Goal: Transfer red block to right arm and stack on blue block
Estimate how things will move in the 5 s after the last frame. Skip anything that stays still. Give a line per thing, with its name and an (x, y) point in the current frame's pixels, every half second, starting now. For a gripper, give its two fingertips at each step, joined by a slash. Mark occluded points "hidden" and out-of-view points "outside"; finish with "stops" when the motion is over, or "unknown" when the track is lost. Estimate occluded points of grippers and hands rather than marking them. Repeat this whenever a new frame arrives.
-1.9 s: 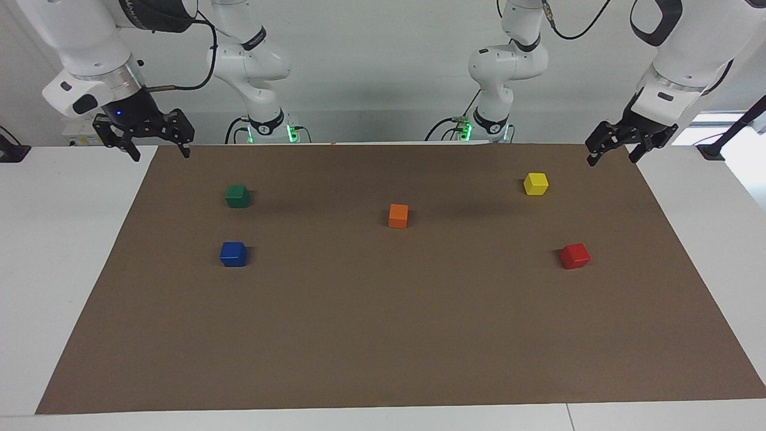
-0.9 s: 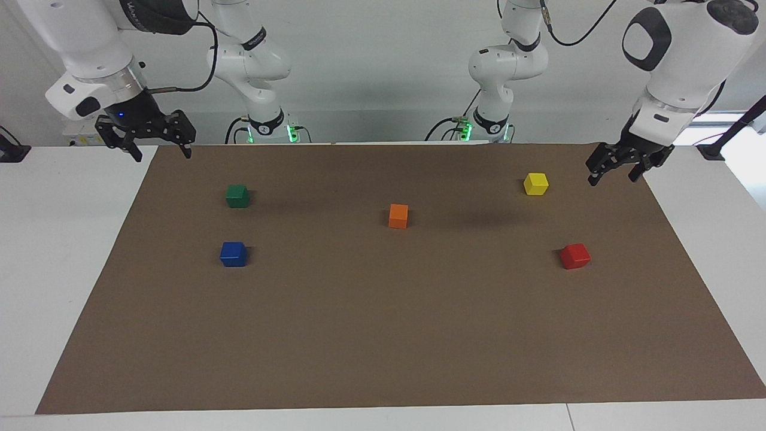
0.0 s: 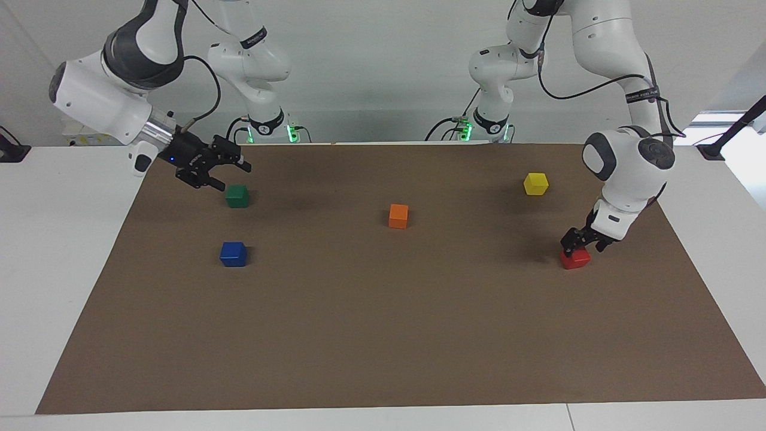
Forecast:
red block: (574, 256) (572, 255) (545, 237) (500, 187) (449, 152) (422, 140) (409, 138) (407, 141) (408, 142) (409, 142) (412, 132)
robot's left gripper: (569, 256)/(599, 251) (566, 263)/(585, 260) (553, 252)/(567, 245) (496, 197)/(502, 187) (443, 161)/(446, 147) (418, 152)/(417, 136) (405, 151)/(403, 134) (409, 157)/(405, 140) (410, 157)/(406, 141) (415, 161)/(409, 137) (469, 170)/(459, 145)
robot's right gripper: (225, 187)/(249, 170) (266, 195)/(274, 170) (317, 178)/(314, 149) (347, 161)/(327, 134) (380, 146)/(351, 127) (393, 148)/(363, 136) (409, 154)/(382, 139) (421, 151)/(393, 135) (422, 147)/(406, 137) (424, 149)/(409, 138) (425, 143)/(409, 131)

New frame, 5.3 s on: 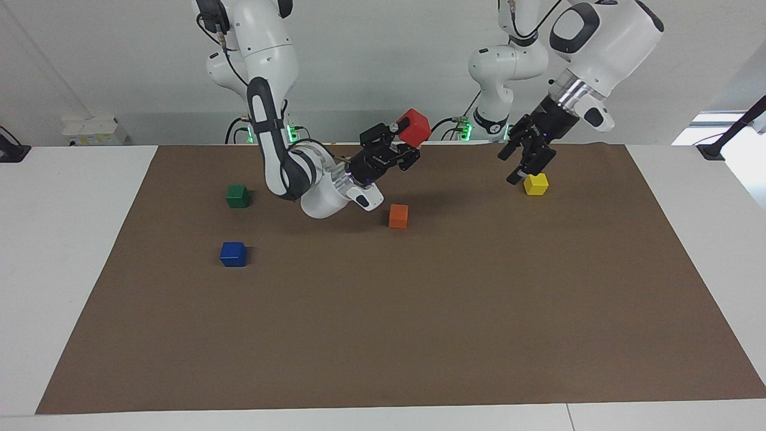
red block: (413, 127) (404, 123) (389, 129) (373, 159) (351, 170) (257, 207) (234, 221) (231, 239) (231, 243) (224, 245) (222, 245)
robot's left gripper: (512, 182)/(503, 160) (565, 207)/(574, 186) (599, 198)/(633, 184) (591, 182)/(629, 173) (600, 164)/(639, 159) (592, 166)/(631, 162) (585, 170)/(625, 166) (591, 164)/(632, 162) (584, 166)/(625, 165) stops
robot's right gripper: (425, 132)/(409, 120) (416, 130)/(404, 117) (397, 137)/(395, 121) (373, 168)/(382, 154) (319, 192)/(337, 182) (246, 210)/(268, 208) (221, 227)/(242, 228) (222, 241)/(242, 243) (221, 247)/(242, 249) (208, 249)/(229, 251) (215, 249)/(235, 250)

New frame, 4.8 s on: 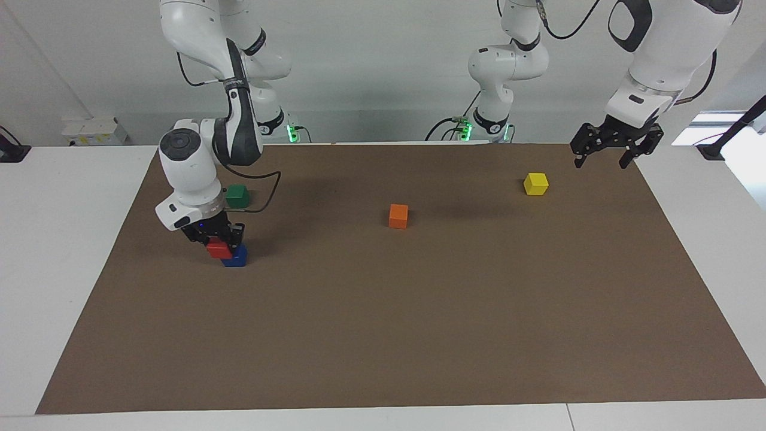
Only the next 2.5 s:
robot's right gripper: (210, 249)/(231, 251) (216, 249)/(236, 250) (209, 246)/(243, 248) (194, 239)/(232, 238) (171, 177)/(215, 175) (157, 155)/(202, 152)

